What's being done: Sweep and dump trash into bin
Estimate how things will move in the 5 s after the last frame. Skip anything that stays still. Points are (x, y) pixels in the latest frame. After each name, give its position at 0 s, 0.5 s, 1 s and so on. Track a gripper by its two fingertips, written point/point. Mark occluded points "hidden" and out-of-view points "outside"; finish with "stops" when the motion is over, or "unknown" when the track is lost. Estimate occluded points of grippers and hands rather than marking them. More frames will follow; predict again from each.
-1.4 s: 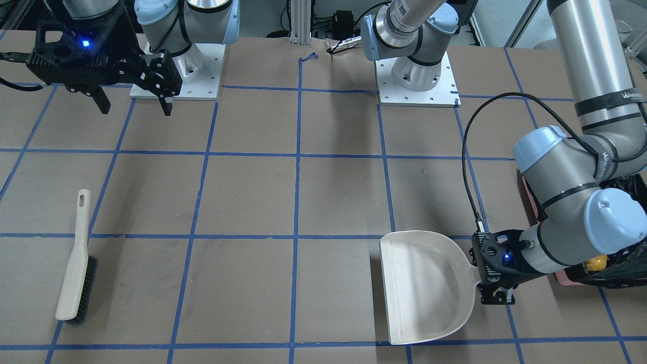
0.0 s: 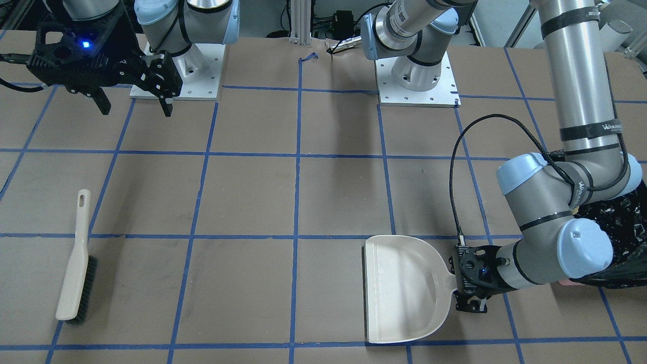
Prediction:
robot's left gripper: (443, 289)/(443, 285) (441, 290)/(440, 285) (447, 305)/(441, 271) (469, 306)/(454, 265) (485, 279)/(456, 236) (492, 250)/(451, 214) (499, 220)/(448, 199) (480, 174)/(428, 169) (465, 148)/(414, 148) stops

